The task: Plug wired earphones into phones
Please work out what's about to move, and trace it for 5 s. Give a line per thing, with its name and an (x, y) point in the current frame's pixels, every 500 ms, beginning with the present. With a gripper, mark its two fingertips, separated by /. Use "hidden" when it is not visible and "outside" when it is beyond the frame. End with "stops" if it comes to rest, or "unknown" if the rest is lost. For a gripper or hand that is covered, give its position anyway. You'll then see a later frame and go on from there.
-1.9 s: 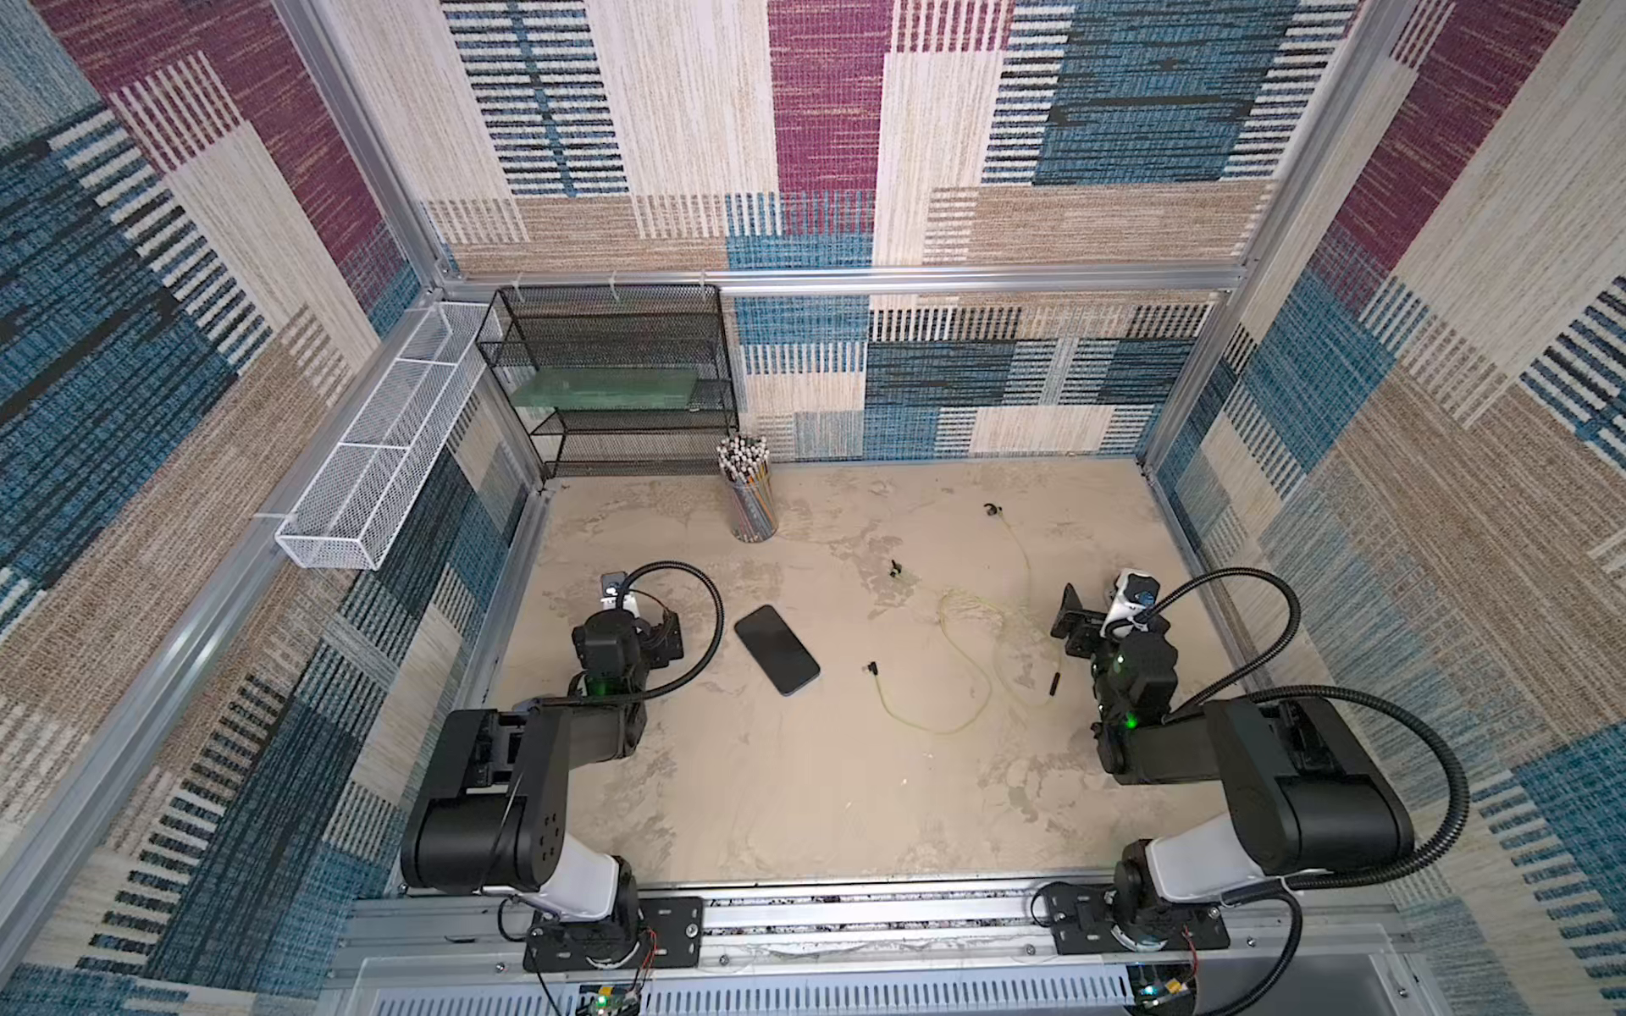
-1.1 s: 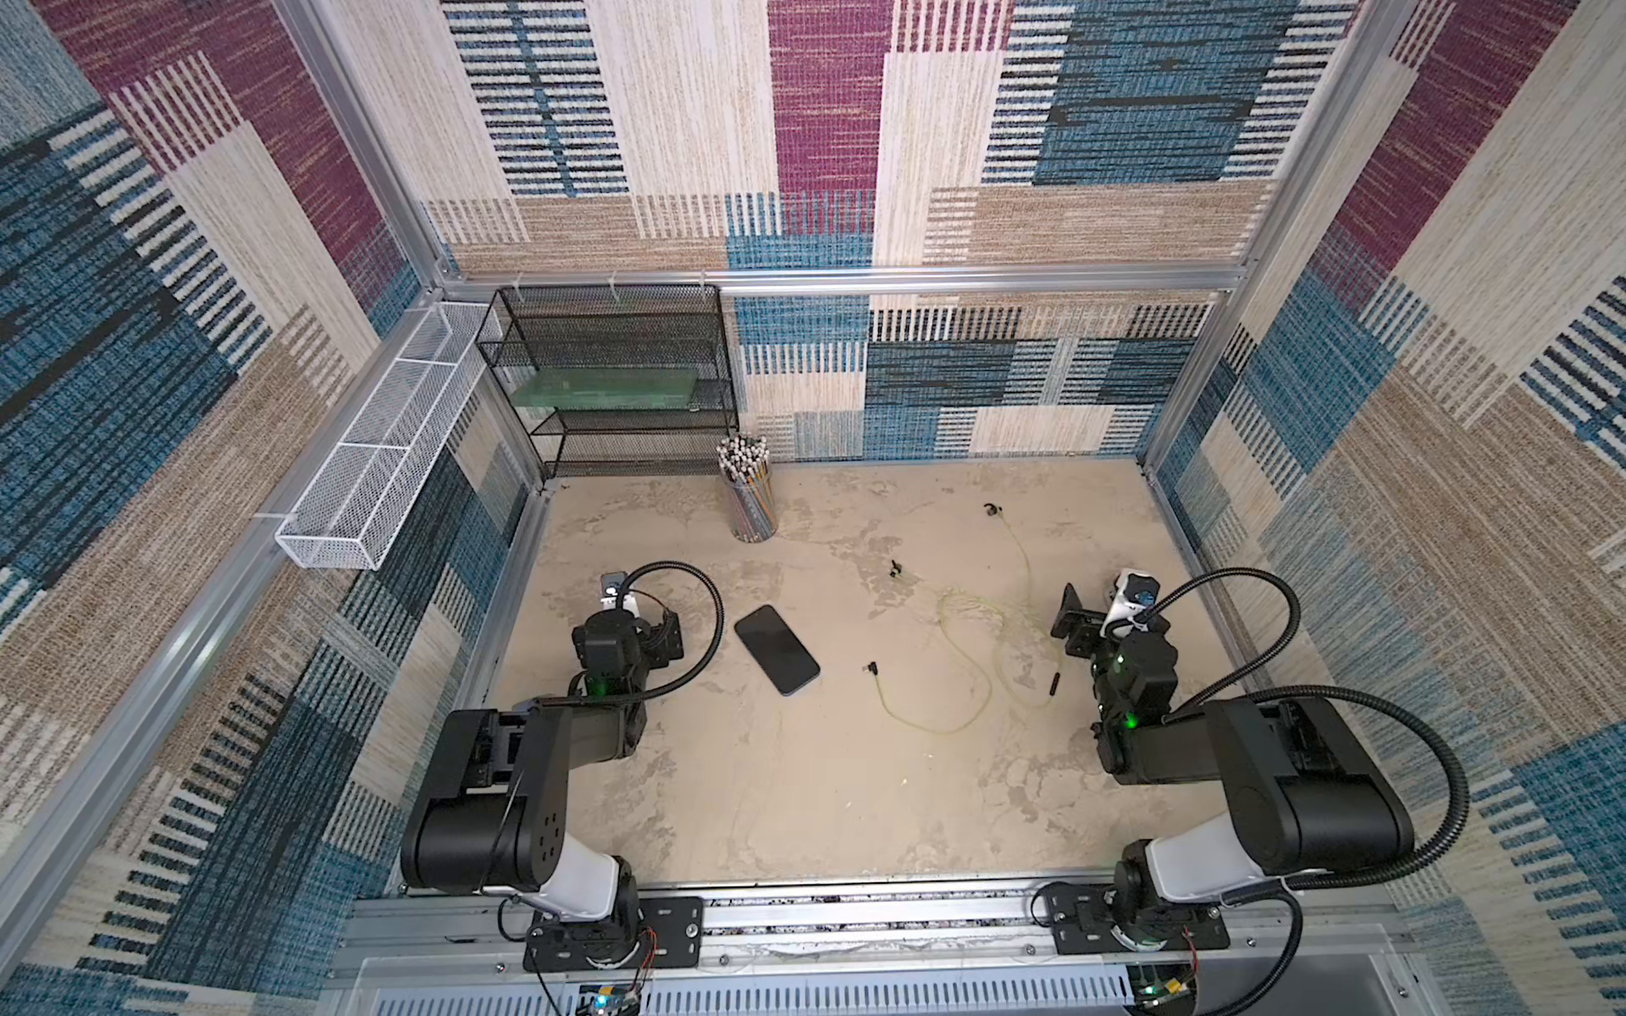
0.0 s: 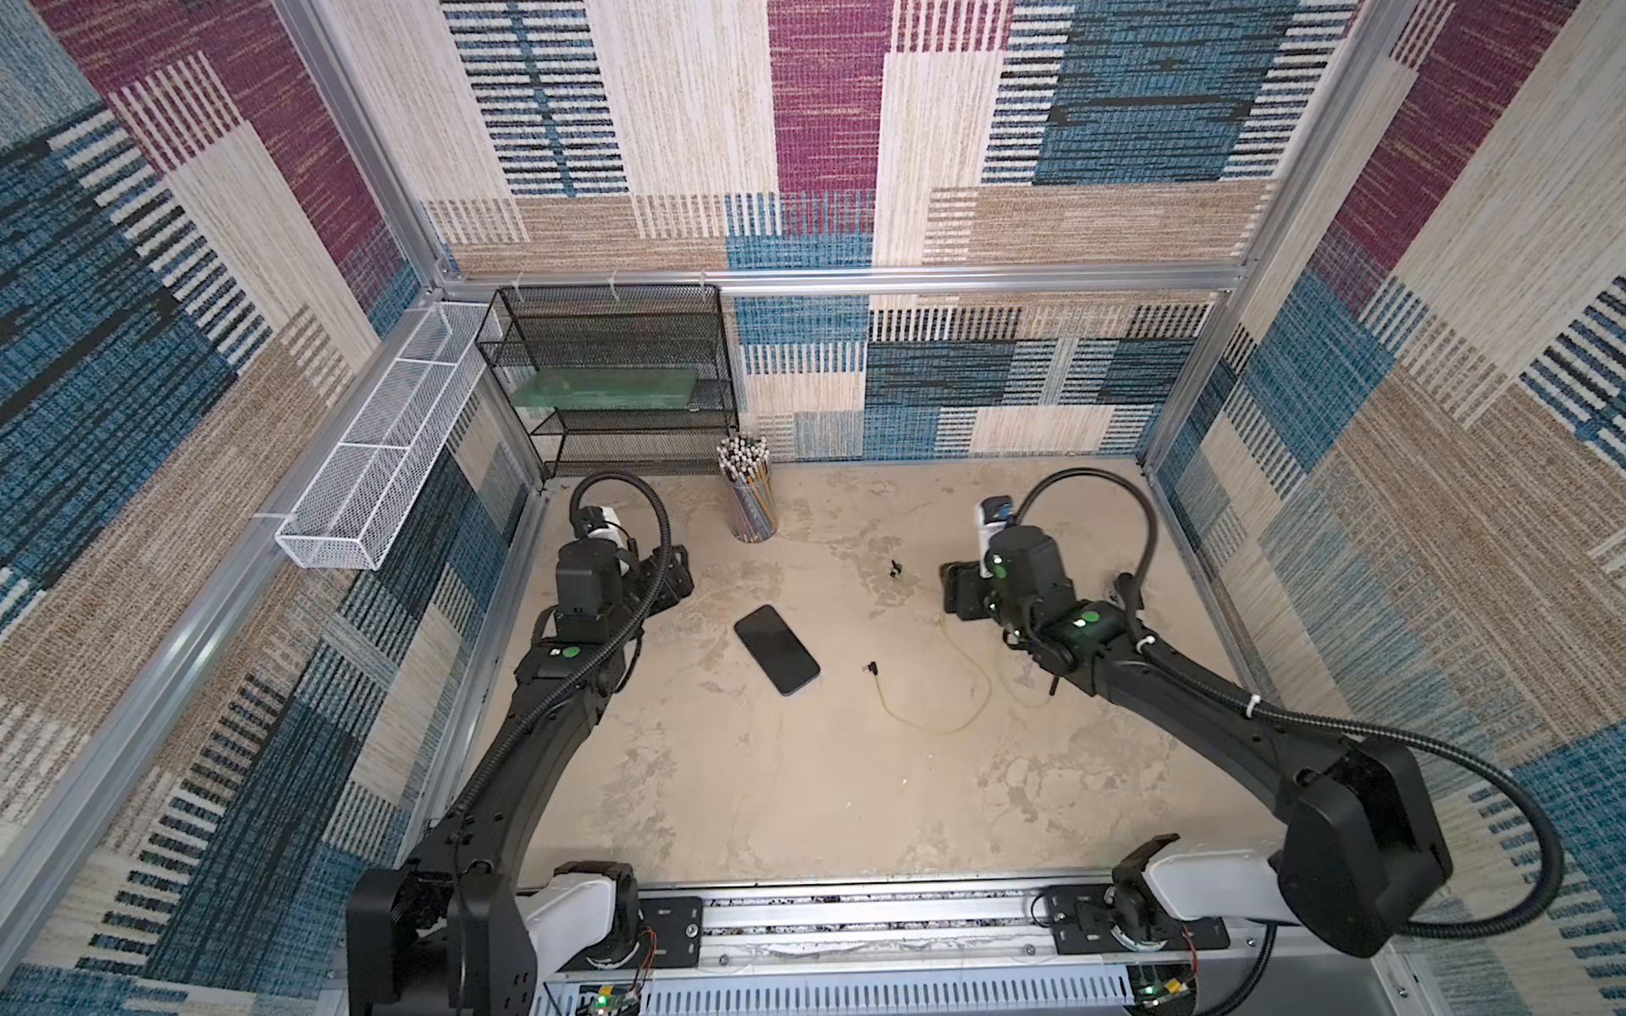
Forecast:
robot's left gripper: (638, 571)/(682, 550) (690, 647)/(713, 626) (696, 654)/(716, 635) (744, 665)/(756, 646) (799, 648)/(808, 623) (831, 629)/(840, 608) (838, 631)/(846, 616) (842, 628)/(847, 618) stops
robot's right gripper: (944, 569)/(993, 564) (878, 698)/(897, 693) (884, 697)/(890, 694) (891, 674)/(894, 673) (883, 664)/(885, 664) (859, 665)/(861, 665) stops

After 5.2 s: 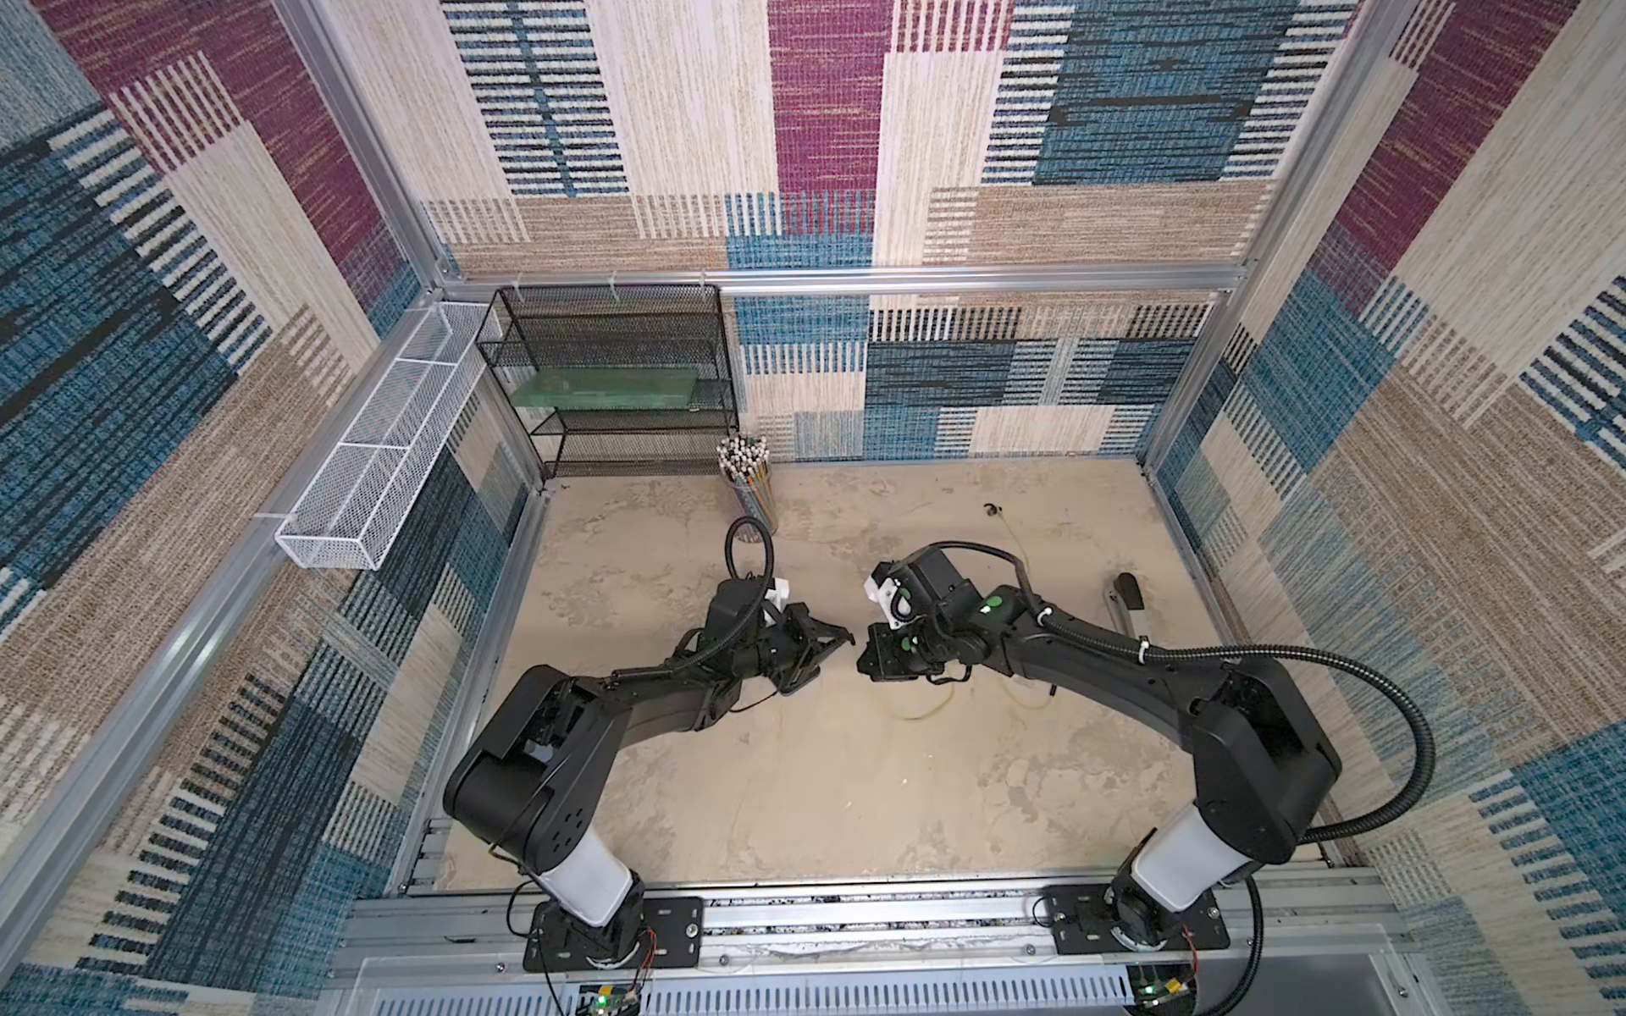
robot's left gripper: (846, 633)/(847, 633) (877, 613)/(877, 612) (910, 605)/(910, 604) (921, 603)/(922, 603) (924, 604)/(925, 604) (889, 607)/(905, 580) (748, 655)/(802, 631) (744, 668)/(794, 637) (749, 672)/(785, 646) (753, 665)/(783, 639) (775, 650)/(804, 620)
robot's right gripper: (859, 666)/(861, 666) (905, 631)/(916, 636) (919, 609)/(925, 614) (923, 611)/(926, 615) (923, 613)/(925, 615) (930, 614)/(931, 616) (956, 630)/(959, 632) (956, 645)/(960, 646) (947, 649)/(951, 651) (931, 657)/(934, 658) (907, 656)/(910, 657)

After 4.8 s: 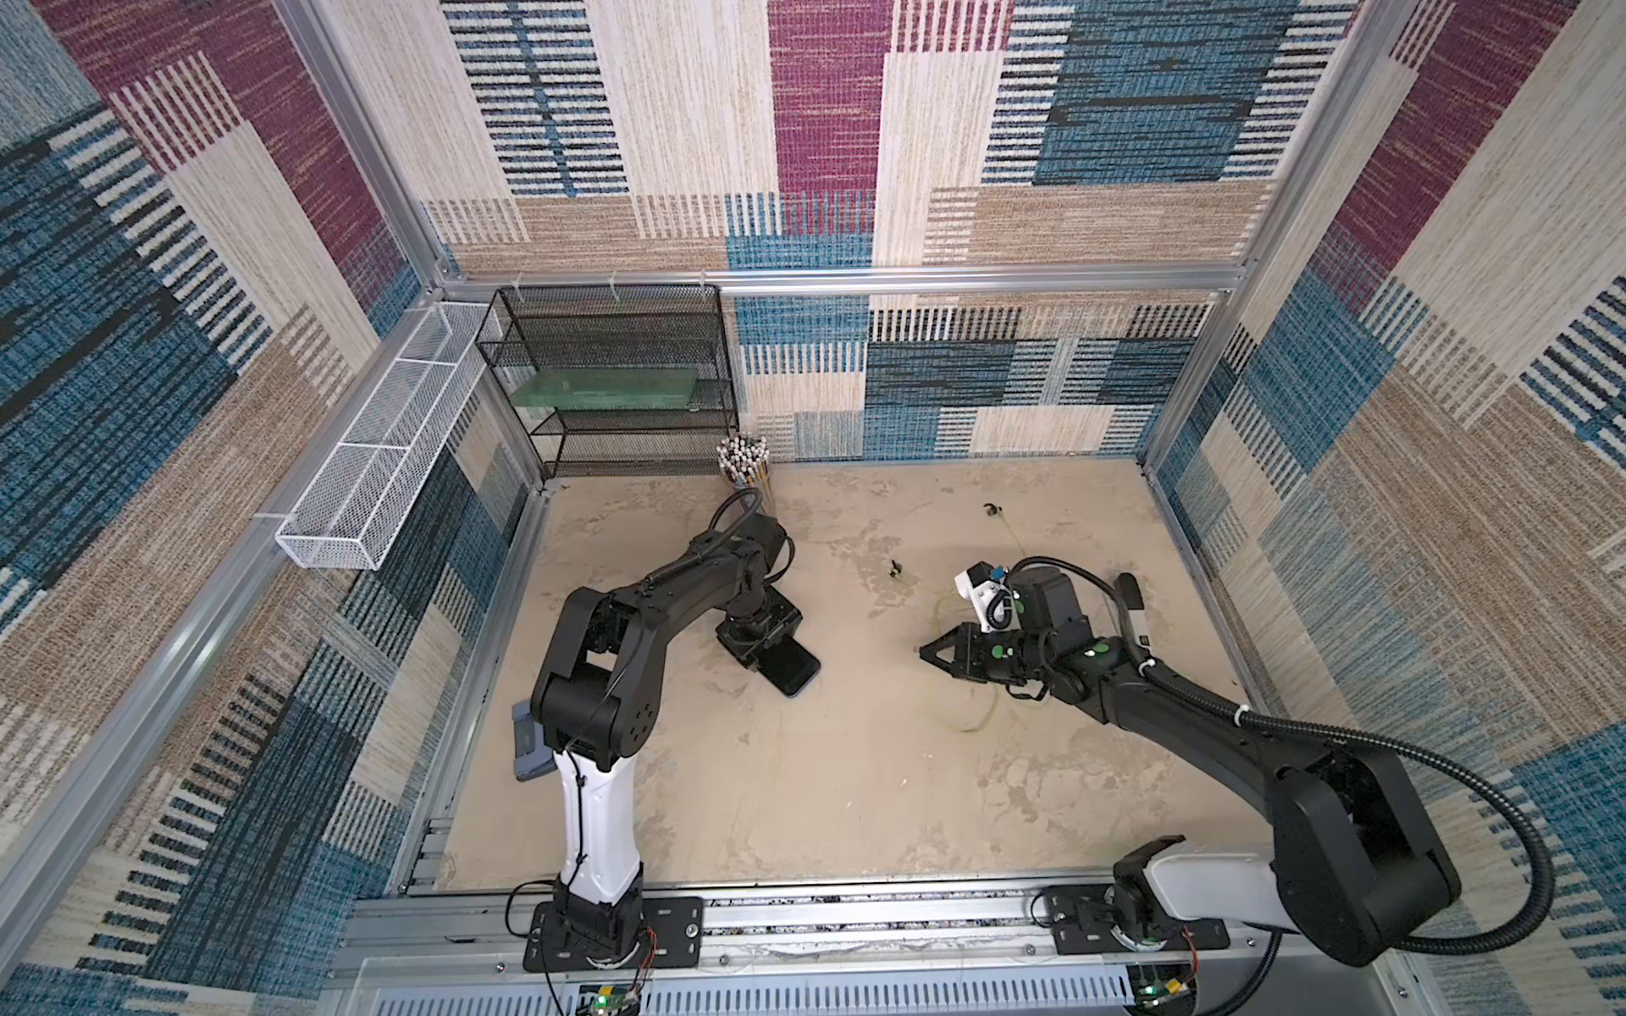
black smartphone: (777, 653) (808, 615) (810, 607) (816, 605) (821, 607) stops
robot's left gripper: (759, 664)/(789, 637) (795, 630)/(820, 595) (801, 625)/(819, 586) (806, 621)/(822, 581) (811, 623)/(827, 583) stops
robot's right gripper: (921, 653)/(925, 654) (890, 643)/(894, 643) (878, 633)/(882, 633) stops

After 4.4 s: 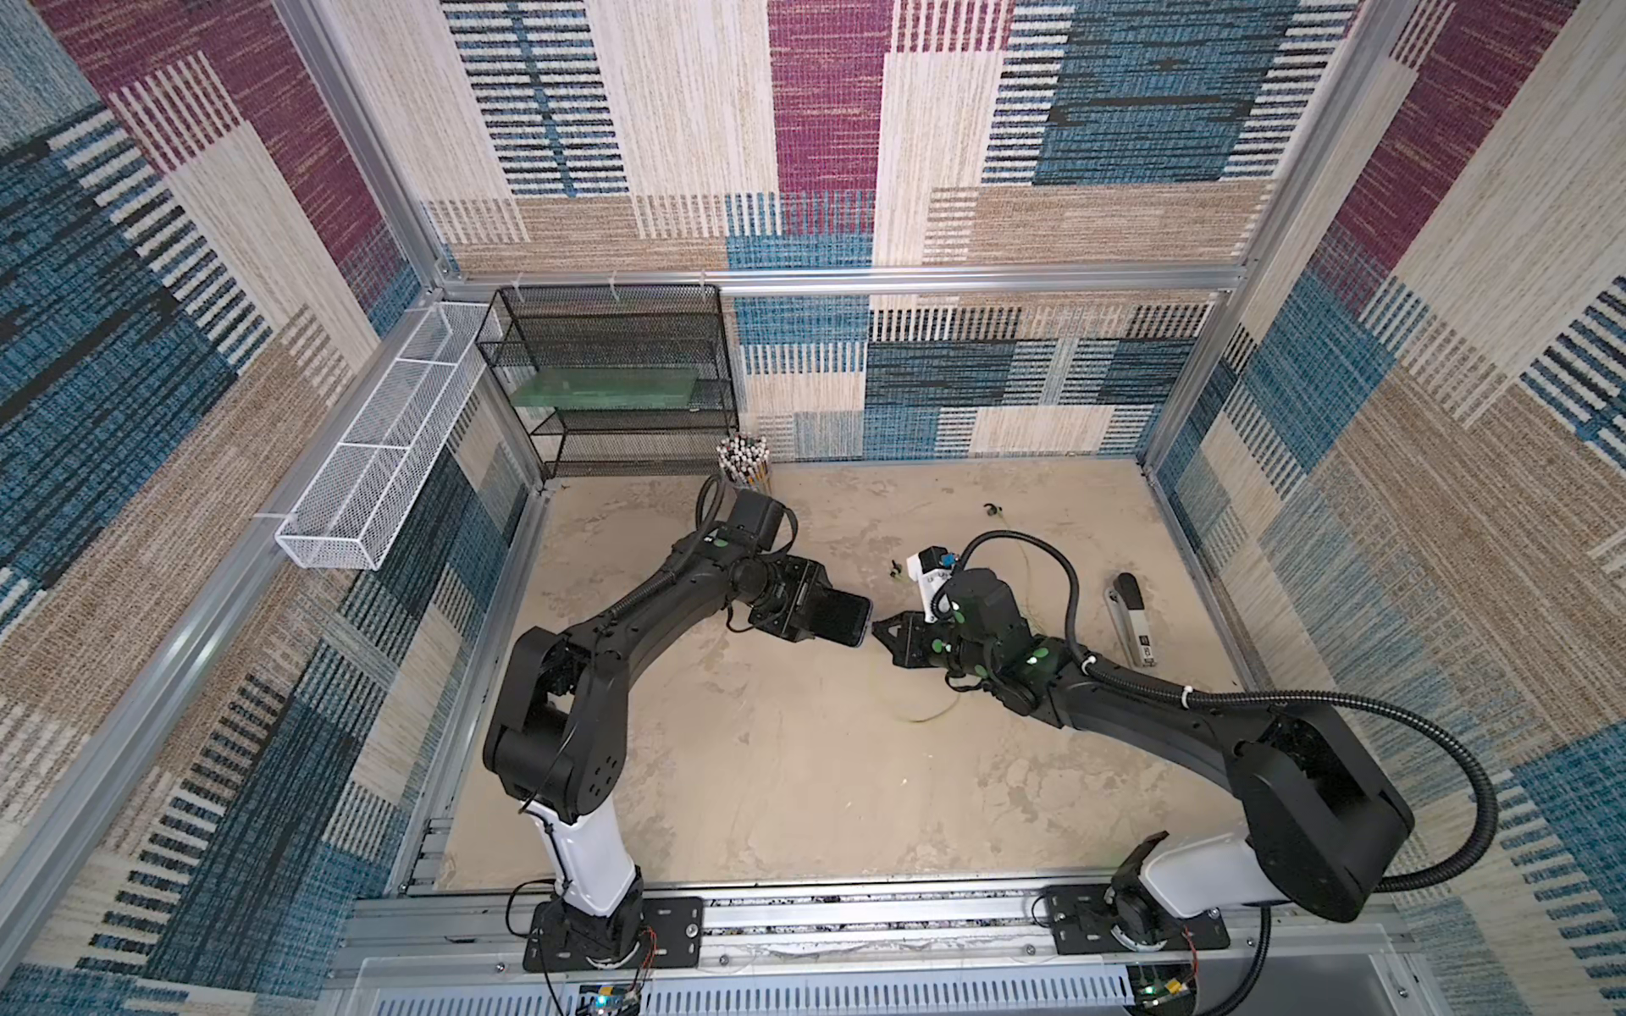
black smartphone: (823, 612) (827, 613) (830, 614) (834, 614) (836, 614) (838, 613) (843, 613) (852, 614) stops
robot's left gripper: (815, 630)/(830, 589) (818, 631)/(831, 590) (818, 635)/(831, 594) (828, 633)/(841, 591) (835, 633)/(845, 591) (838, 630)/(846, 588) (842, 633)/(849, 591) (852, 635)/(859, 592) stops
robot's right gripper: (874, 628)/(878, 628) (876, 629)/(880, 629) (874, 633)/(878, 633) (882, 629)/(886, 629) (886, 627)/(890, 626) (886, 622)/(890, 621) (892, 626)/(897, 625) (923, 620)/(927, 620) stops

